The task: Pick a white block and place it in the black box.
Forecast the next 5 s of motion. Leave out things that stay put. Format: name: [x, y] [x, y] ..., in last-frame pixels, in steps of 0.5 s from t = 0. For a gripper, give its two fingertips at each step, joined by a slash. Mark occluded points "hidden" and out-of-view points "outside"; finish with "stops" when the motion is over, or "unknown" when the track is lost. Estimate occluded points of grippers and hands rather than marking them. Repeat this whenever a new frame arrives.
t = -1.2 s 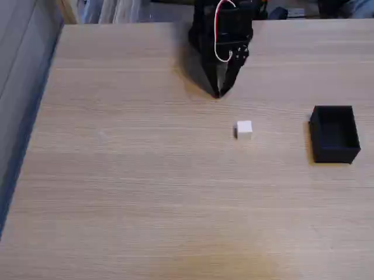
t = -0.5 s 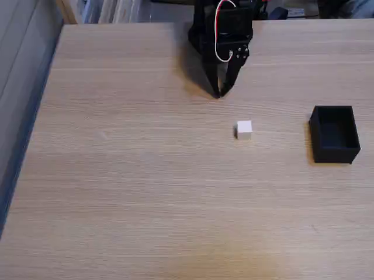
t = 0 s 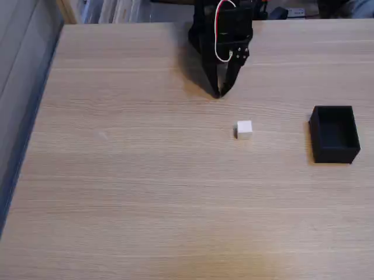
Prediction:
white block: [244, 130] [244, 130] [244, 130] [244, 130] [244, 130] [244, 130] [244, 130] [242, 130] [251, 122] [282, 103] [319, 104]
gripper: [221, 97]/[221, 97] [220, 97]/[220, 97] [219, 94]/[219, 94] [229, 96]/[234, 96] [232, 104]/[258, 103] [234, 119]/[262, 118] [234, 129]/[262, 129] [235, 133]/[250, 133] [234, 131]/[244, 131] [274, 107]/[285, 105] [328, 96]/[339, 93]

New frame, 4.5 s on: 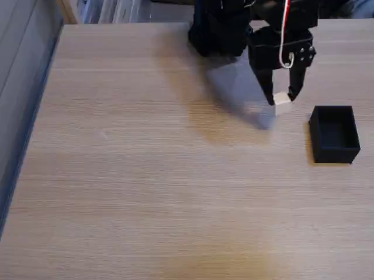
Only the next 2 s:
white block: [282, 103] [319, 104] [347, 107] [342, 117] [337, 128]
gripper: [274, 107]/[285, 105] [328, 96]/[339, 93] [344, 110]/[360, 106] [326, 106]/[329, 105] [256, 99]/[256, 99]

